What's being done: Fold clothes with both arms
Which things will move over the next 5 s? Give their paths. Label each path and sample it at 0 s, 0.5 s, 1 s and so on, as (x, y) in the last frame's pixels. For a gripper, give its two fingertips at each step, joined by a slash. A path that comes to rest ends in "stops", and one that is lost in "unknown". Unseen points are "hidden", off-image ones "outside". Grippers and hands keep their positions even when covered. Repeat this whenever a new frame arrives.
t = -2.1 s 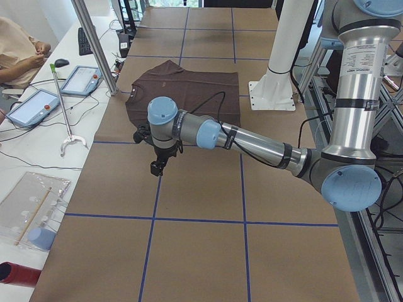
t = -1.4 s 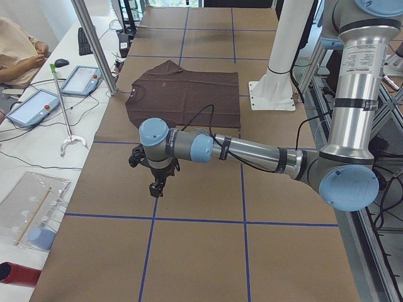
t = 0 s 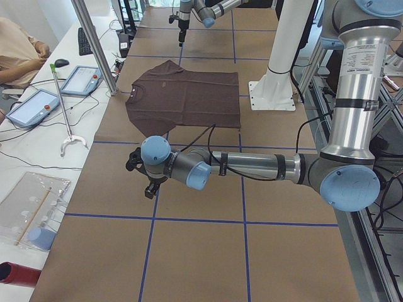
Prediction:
robot's left gripper: (153, 193)/(165, 175) (157, 195)/(167, 175) (159, 192)/(169, 173) (160, 191)/(170, 171) (161, 190)/(171, 171) (164, 191)/(173, 172) (166, 189)/(175, 169) (168, 184)/(178, 164) (165, 174)/(173, 155) (159, 146)/(166, 128) (162, 131)/(164, 116)
robot's right gripper: (182, 45)/(184, 41) (173, 56)/(176, 51) (168, 61)/(172, 56) (169, 62)/(171, 59) (169, 62)/(171, 59) (168, 62)/(169, 61) (166, 65)/(166, 65) (163, 74)/(163, 74) (157, 80)/(160, 78) (159, 73)/(166, 70) (170, 55)/(175, 53)

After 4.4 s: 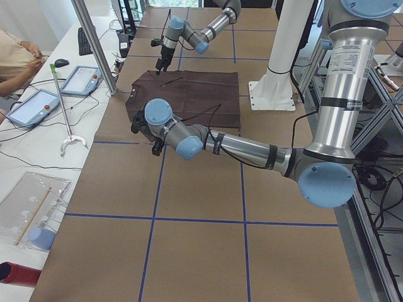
robot's left gripper: (159, 152)/(167, 133) (162, 130)/(165, 115) (154, 138)/(156, 125) (151, 141)/(152, 131) (153, 143)/(154, 134) (153, 141)/(154, 134) (154, 129)/(154, 128) (155, 121)/(155, 120) (161, 108)/(161, 107) (163, 104)/(163, 102) (183, 92)/(181, 80)
robot's right gripper: (158, 76)/(164, 72) (169, 58)/(174, 56) (170, 51)/(175, 49) (171, 50)/(175, 48) (171, 51)/(175, 49) (171, 53)/(176, 50) (172, 55)/(176, 52) (172, 55)/(177, 53) (174, 55)/(178, 52) (175, 54)/(179, 51) (199, 58)/(205, 56)

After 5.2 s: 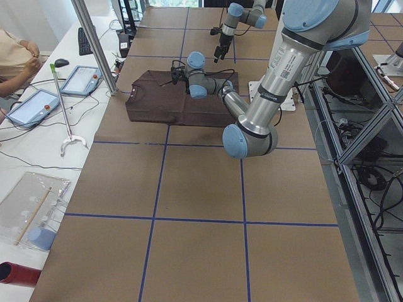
robot's left gripper: (186, 91)/(184, 79) (185, 92)/(183, 80) (184, 93)/(183, 80) (183, 92)/(182, 80) (182, 92)/(181, 80) (182, 93)/(180, 80) (187, 97)/(185, 85) (216, 114)/(212, 103) (232, 125)/(227, 115) (239, 127)/(235, 119) (240, 128)/(236, 121)
robot's right gripper: (217, 64)/(222, 60) (233, 69)/(239, 65) (234, 72)/(240, 69) (234, 74)/(239, 72) (234, 74)/(238, 72) (235, 73)/(235, 73) (234, 72)/(234, 72) (232, 69)/(232, 69) stops

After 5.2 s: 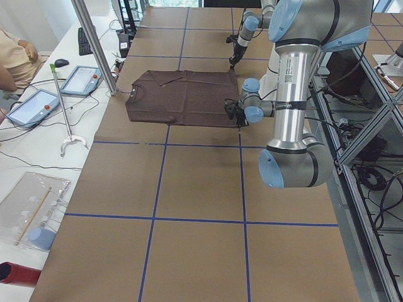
dark brown T-shirt: (183, 98) (186, 95) (184, 95) (182, 95) (179, 95) (174, 95) (169, 95) stops
robot's left gripper: (239, 127)/(237, 124) (240, 117)/(240, 116) (248, 101)/(248, 101) (230, 92)/(230, 92) (188, 97)/(188, 96) (160, 106)/(160, 106) (148, 112)/(148, 111) (147, 115)/(147, 113) (150, 110)/(149, 101) (157, 101)/(157, 91) (158, 102)/(158, 92)
robot's right gripper: (231, 69)/(232, 69) (234, 66)/(234, 66) (243, 59)/(244, 59) (227, 56)/(227, 56) (196, 54)/(197, 54) (169, 62)/(169, 62) (160, 66)/(160, 66) (158, 65)/(158, 65) (154, 66)/(160, 64) (173, 68)/(182, 67) (190, 67)/(199, 66)

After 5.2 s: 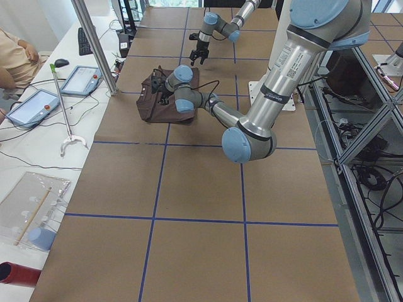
dark brown T-shirt: (169, 96) (169, 96) (169, 96) (169, 96) (176, 91) (187, 85) (198, 79) (203, 80) (208, 82) stops
robot's left gripper: (159, 102)/(159, 91) (160, 101)/(160, 90) (161, 103)/(160, 92) (161, 104)/(160, 93) (161, 103)/(161, 93) (167, 100)/(166, 89) (179, 100)/(177, 89) (198, 103)/(195, 92) (214, 108)/(210, 100) (219, 109)/(215, 101) (219, 107)/(215, 100)
robot's right gripper: (194, 65)/(202, 64) (196, 69)/(205, 67) (194, 72)/(201, 70) (195, 71)/(197, 70) (198, 68)/(198, 68) (212, 60)/(212, 60) (232, 51)/(232, 51) (241, 50)/(244, 48) (220, 41)/(228, 41) (209, 42)/(216, 42) (207, 42)/(215, 42)

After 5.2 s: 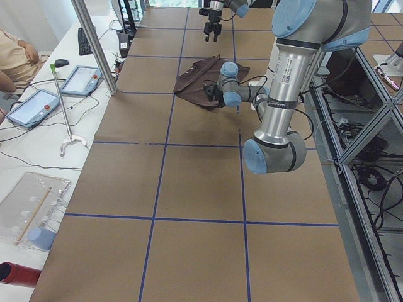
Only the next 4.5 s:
dark brown T-shirt: (210, 82) (210, 82) (210, 83) (206, 85) (201, 87) (193, 89) (185, 92) stops
robot's left gripper: (219, 107)/(216, 100) (216, 107)/(213, 102) (213, 108)/(211, 104) (204, 106)/(204, 105) (171, 101)/(171, 101) (148, 99)/(148, 99) (146, 96)/(145, 93) (149, 100)/(147, 90) (149, 104)/(147, 93) (149, 104)/(148, 93)
robot's right gripper: (207, 42)/(215, 42) (207, 42)/(214, 42) (206, 42)/(214, 42) (206, 42)/(214, 42) (202, 43)/(210, 43) (198, 47)/(206, 48) (199, 65)/(206, 62) (211, 76)/(213, 68) (214, 81)/(214, 71) (214, 83)/(213, 73)

